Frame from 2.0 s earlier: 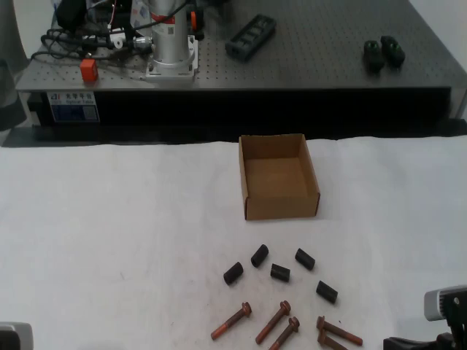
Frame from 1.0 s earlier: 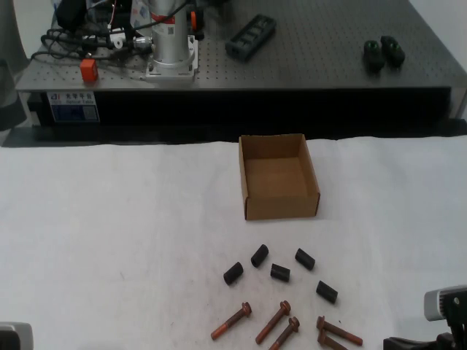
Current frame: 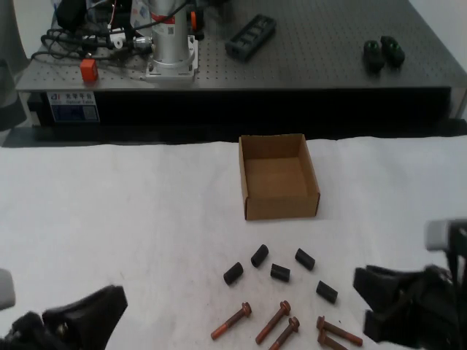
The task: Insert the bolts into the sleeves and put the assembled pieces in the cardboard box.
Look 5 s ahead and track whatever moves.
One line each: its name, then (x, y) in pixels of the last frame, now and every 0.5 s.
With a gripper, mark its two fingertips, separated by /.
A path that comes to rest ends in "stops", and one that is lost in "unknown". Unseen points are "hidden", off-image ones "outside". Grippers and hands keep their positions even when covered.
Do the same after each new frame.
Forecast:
black sleeve: (327, 292) (327, 292) hidden hidden hidden hidden hidden hidden (286, 271) hidden hidden
rusty bolt: (232, 321) (232, 321) (232, 321) (232, 321) (232, 321) (232, 321) (232, 320) (253, 254) (273, 188) (284, 165) (289, 170)
left gripper: (113, 289)/(123, 295) (131, 288)/(157, 297) (144, 289)/(169, 301) (167, 297)/(183, 311) (196, 276)/(212, 281) (226, 314)/(242, 328) (230, 318)/(237, 326) (253, 246)/(260, 253) (277, 175)/(282, 181) (289, 151)/(294, 157) (293, 159)/(298, 165)
right gripper: (355, 277)/(367, 269) (328, 291)/(339, 276) (326, 301)/(336, 288) (325, 299)/(332, 289) (354, 235)/(361, 227) (397, 267)/(404, 259) (401, 268)/(407, 260) (350, 276)/(356, 267) (299, 284)/(305, 275) (279, 272)/(285, 262) (279, 246)/(285, 236)

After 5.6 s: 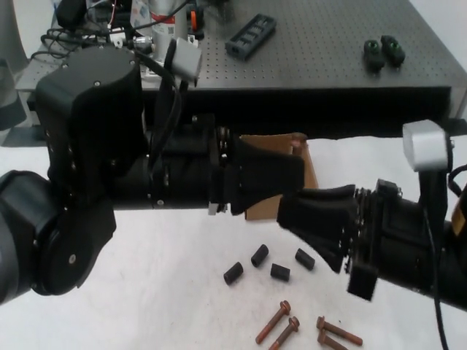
rusty bolt: (295, 177) (315, 141) (296, 165) (291, 181) (290, 181) (290, 181) (290, 181) (290, 181) (290, 181) hidden hidden
rusty bolt: (274, 322) (274, 322) (274, 322) (274, 322) (274, 322) (274, 322) (274, 322) (274, 322) (274, 322) (272, 320) (269, 293)
left gripper: (298, 168)/(303, 175) (270, 206)/(284, 216) (232, 225)/(256, 246) (224, 227)/(250, 251) (224, 228)/(249, 251) (226, 235)/(251, 257) (239, 265)/(262, 283) (253, 296)/(272, 308) (259, 309)/(275, 323) (268, 315)/(282, 328) (267, 288)/(275, 296)
right gripper: (279, 214)/(285, 205) (305, 151)/(313, 142) (292, 164)/(299, 158) (289, 170)/(301, 164) (294, 160)/(311, 152) (303, 251)/(318, 239) (325, 247)/(336, 237) (347, 244)/(355, 235) (385, 257)/(393, 249) (389, 262)/(397, 255) (380, 268)/(387, 261)

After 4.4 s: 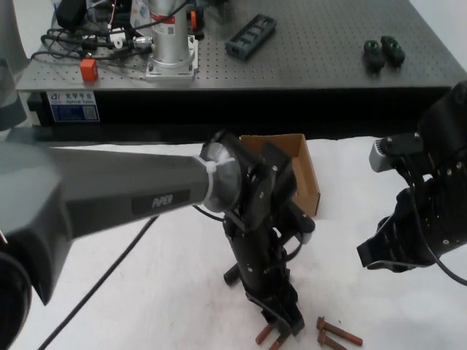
black sleeve: hidden hidden (328, 279) (300, 262) (288, 226) (290, 222) (294, 214) (293, 206) hidden hidden hidden
rusty bolt: (274, 322) (268, 311) (275, 218) (293, 178) (298, 173) (296, 164) (293, 160) (296, 166) (306, 177) (303, 141) (301, 174)
left gripper: (269, 316)/(284, 330) (265, 308)/(273, 317) (278, 205)/(284, 214) (298, 158)/(304, 164) (303, 154)/(308, 160) (300, 145)/(305, 151) (298, 141)/(303, 147) (301, 147)/(306, 152) (309, 152)/(317, 160) (265, 198)/(287, 216) (246, 228)/(269, 250)
right gripper: (389, 262)/(396, 254) (390, 265)/(398, 257) (340, 283)/(347, 276) (291, 275)/(297, 266) (279, 239)/(284, 231) (281, 235)/(286, 227) (285, 226)/(290, 218) (284, 219)/(289, 211) (301, 182)/(306, 174) (294, 141)/(302, 133) (295, 177)/(304, 171)

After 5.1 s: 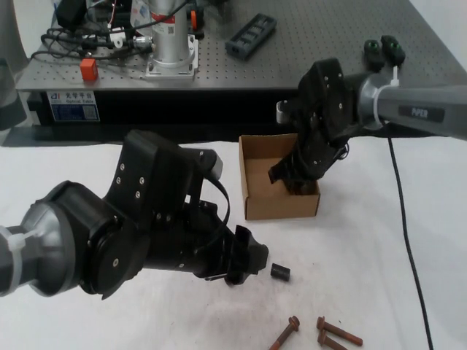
black sleeve: (280, 273) (280, 273) hidden hidden hidden hidden hidden hidden (312, 287) (313, 272) (315, 254)
rusty bolt: (284, 335) (284, 335) (284, 335) (284, 335) (284, 335) (283, 335) (281, 333) (296, 291) (322, 220) (326, 199) (324, 191)
left gripper: (244, 233)/(266, 256) (241, 236)/(261, 261) (223, 261)/(241, 284) (207, 299)/(223, 318) (240, 330)/(256, 340) (262, 338)/(275, 346) (276, 332)/(284, 340) (297, 283)/(304, 291) (327, 203)/(333, 211) (332, 180)/(338, 187) (331, 171)/(337, 178)
right gripper: (296, 188)/(304, 182) (290, 192)/(305, 184) (284, 232)/(299, 221) (281, 277)/(291, 264) (291, 246)/(299, 237) (320, 240)/(328, 232) (363, 250)/(370, 242) (352, 264)/(358, 255) (313, 293)/(318, 283) (305, 285)/(311, 274) (306, 267)/(312, 257)

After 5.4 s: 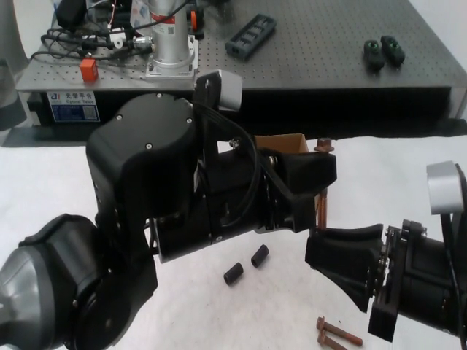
black sleeve: (316, 240) (318, 224) hidden hidden hidden (293, 187) stops
rusty bolt: (323, 184) (322, 192) (335, 180) (325, 181) (307, 186) (293, 190) stops
rusty bolt: (339, 332) (339, 332) (339, 332) (339, 332) (339, 332) (339, 332) (339, 332) (339, 332) (337, 338) (335, 331) (358, 296)
left gripper: (330, 163)/(336, 170) (329, 171)/(335, 177) (301, 204)/(321, 214) (273, 240)/(293, 256) (245, 275)/(262, 297) (223, 303)/(237, 330) (223, 304)/(237, 330) (223, 304)/(236, 331) (223, 305)/(236, 332) (223, 318)/(238, 342) (230, 288)/(250, 304)
right gripper: (306, 253)/(312, 243) (309, 234)/(315, 224) (324, 183)/(332, 174) (321, 158)/(332, 148) (313, 141)/(327, 131) (309, 145)/(325, 134) (322, 233)/(337, 222) (335, 321)/(349, 309) (333, 342)/(344, 333) (331, 333)/(340, 326) (351, 295)/(360, 288)

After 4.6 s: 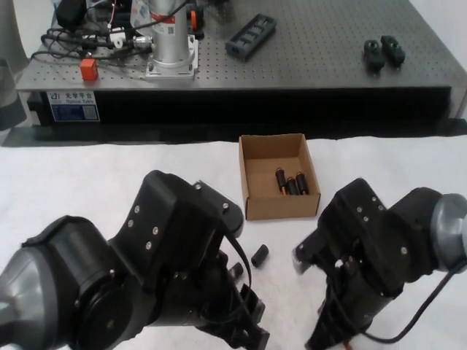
black sleeve: (260, 255) hidden (260, 255) (260, 255) (260, 255) (258, 256) hidden hidden (282, 209) (284, 207) hidden
black sleeve: (233, 273) (233, 273) (193, 244) (185, 238) (185, 238) (185, 238) (185, 238) hidden hidden hidden hidden
rusty bolt: (335, 329) (363, 287) (374, 271) (370, 269) (369, 268) (368, 267) (316, 201) (287, 166) (290, 158) (290, 168) (273, 193)
left gripper: (223, 321)/(239, 344) (231, 280)/(252, 294) (217, 255)/(237, 276) (240, 246)/(258, 263) (255, 248)/(272, 263) (255, 258)/(263, 267) (242, 244)/(251, 252) (282, 209)/(288, 218) (285, 210)/(291, 219) (287, 208)/(293, 217) (276, 182)/(282, 192)
right gripper: (331, 330)/(340, 324) (356, 286)/(366, 279) (366, 268)/(375, 262) (363, 267)/(372, 261) (361, 266)/(371, 260) (360, 265)/(370, 259) (306, 196)/(313, 188) (279, 158)/(286, 151) (284, 147)/(290, 140) (282, 160)/(289, 152) (277, 176)/(284, 167)

